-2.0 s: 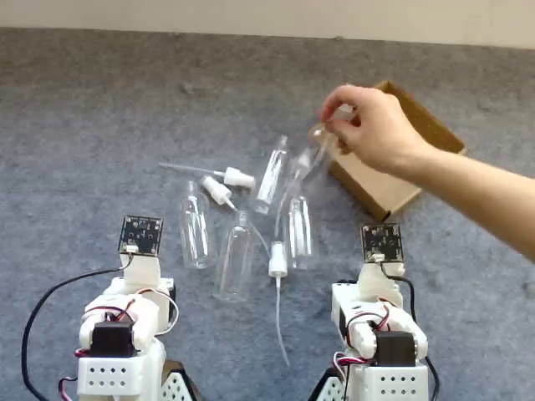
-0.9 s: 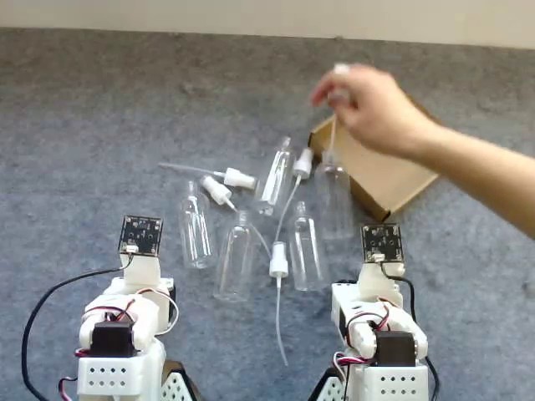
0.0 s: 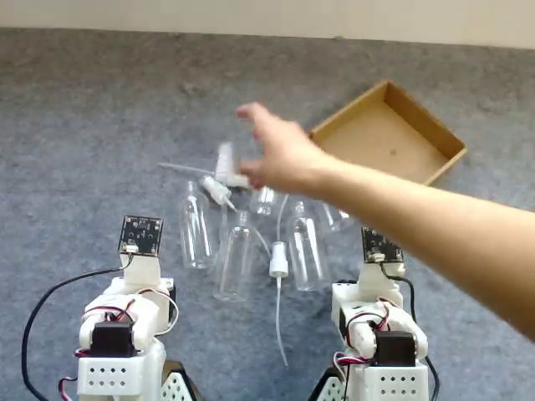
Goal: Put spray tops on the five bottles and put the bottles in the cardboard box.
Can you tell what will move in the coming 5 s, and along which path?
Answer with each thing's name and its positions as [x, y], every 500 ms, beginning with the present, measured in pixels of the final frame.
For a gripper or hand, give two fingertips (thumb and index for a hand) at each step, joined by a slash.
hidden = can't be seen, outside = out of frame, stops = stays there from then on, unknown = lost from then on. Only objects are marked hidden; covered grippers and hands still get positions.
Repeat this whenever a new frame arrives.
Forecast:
white spray top: [224, 180] [171, 141] [129, 140] stops
human hand: [240, 168]/[238, 112] [481, 205]/[451, 150] outside outside outside outside outside outside outside outside outside

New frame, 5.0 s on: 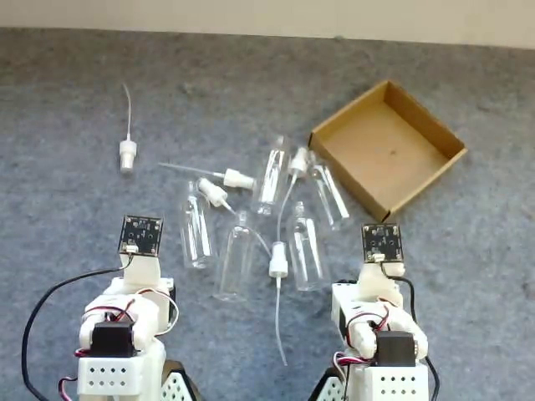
left gripper: [156, 286]/[166, 287] [156, 286]/[166, 287] [156, 286]/[166, 287] [156, 286]/[166, 287] [156, 286]/[166, 287] [156, 286]/[166, 287] [155, 279]/[165, 280] [149, 240]/[159, 240] [144, 242]/[153, 242] stops
right gripper: [345, 282]/[355, 282] [345, 282]/[355, 282] [345, 282]/[355, 282] [345, 282]/[355, 282] [345, 282]/[355, 282] [345, 282]/[355, 282] [345, 282]/[355, 282] [345, 282]/[355, 282] [345, 280]/[355, 280] [346, 257]/[355, 257] [353, 241]/[362, 239]

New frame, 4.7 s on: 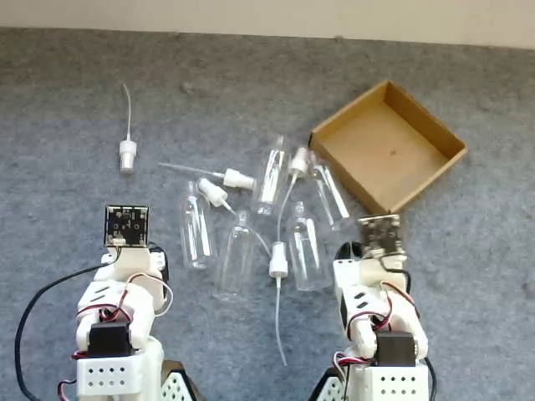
clear plastic bottle: [307, 248] [307, 248] [307, 248] [307, 248] [307, 248] [305, 249] [302, 249] [302, 259] [308, 260] [313, 263] [315, 269]
right gripper: [347, 243]/[355, 242] [357, 239]/[366, 237] [367, 235]/[376, 232] [322, 234]/[338, 230] [295, 236]/[324, 228] [290, 247]/[324, 239] [283, 244]/[318, 236] [282, 251]/[315, 241] [284, 251]/[315, 236] [288, 256]/[318, 239] [291, 267]/[322, 249]

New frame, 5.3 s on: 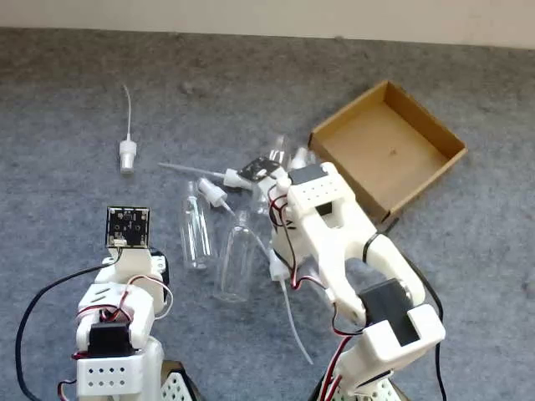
clear plastic bottle: [314, 269] [315, 272] hidden hidden hidden hidden [345, 228] [356, 230] [362, 234] [362, 234] [354, 234]
left gripper: [142, 246]/[151, 246] [142, 246]/[151, 246] [142, 246]/[151, 246] [142, 246]/[151, 246] [141, 245]/[151, 246] [134, 242]/[152, 246] [128, 239]/[153, 246] [136, 225]/[161, 238] [146, 199]/[166, 219] [188, 178]/[196, 200] [217, 159]/[220, 177]
right gripper: [292, 269]/[323, 251] [294, 275]/[324, 256] [301, 270]/[331, 251] [307, 265]/[339, 246] [312, 264]/[349, 246] [316, 244]/[357, 233] [319, 223]/[365, 219] [332, 219]/[378, 219] [339, 222]/[384, 223] [339, 222]/[384, 223] [330, 224]/[375, 222]

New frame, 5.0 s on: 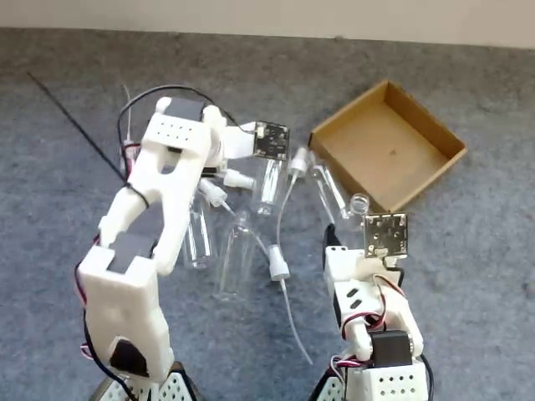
clear plastic bottle: [354, 234] [354, 234] [354, 234] [346, 232] [327, 229] [315, 226] [312, 224] [309, 223] stops
white spray top: [224, 175] [225, 173] [226, 168] [227, 167] hidden hidden hidden hidden [284, 70] [250, 95] [257, 101]
left gripper: [217, 159]/[220, 177] [227, 165]/[226, 183] [234, 163]/[232, 178] [234, 147]/[235, 161] [231, 109]/[239, 120] [234, 81]/[251, 92] [247, 69]/[276, 82] [260, 56]/[300, 73] [264, 47]/[312, 66] [230, 73]/[278, 94] [241, 80]/[283, 100]
right gripper: [330, 224]/[375, 222] [329, 224]/[374, 222] [329, 224]/[374, 222] [321, 222]/[366, 219] [301, 216]/[346, 212] [287, 212]/[334, 207] [284, 211]/[332, 206] [282, 210]/[330, 204] stops

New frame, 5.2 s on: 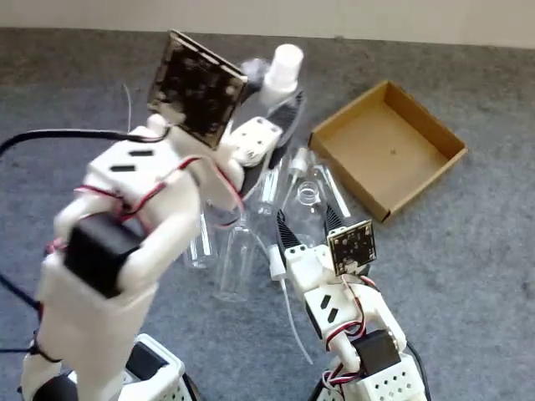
clear plastic bottle: [308, 223] [308, 223] [308, 223] [308, 223] [308, 223] [318, 222] [322, 219] stops
white spray top: [275, 94] [310, 98] [316, 124] [317, 167] [316, 188] [324, 192] [328, 190] stops
left gripper: [262, 72]/[300, 92] [298, 75]/[334, 94] [303, 103]/[337, 122] [305, 153]/[333, 171] [305, 177]/[330, 193] [305, 200]/[336, 206] [293, 211]/[321, 217] [278, 220]/[299, 227] [263, 228]/[278, 236] [277, 243]/[288, 253] [290, 259]/[299, 271]
right gripper: [279, 211]/[329, 205] [279, 211]/[328, 205] [279, 211]/[328, 205] [279, 211]/[328, 206] [280, 212]/[328, 207] [293, 210]/[342, 206] [297, 204]/[346, 202] [298, 198]/[347, 197] [298, 191]/[349, 192] [298, 194]/[348, 195] [298, 198]/[348, 198]

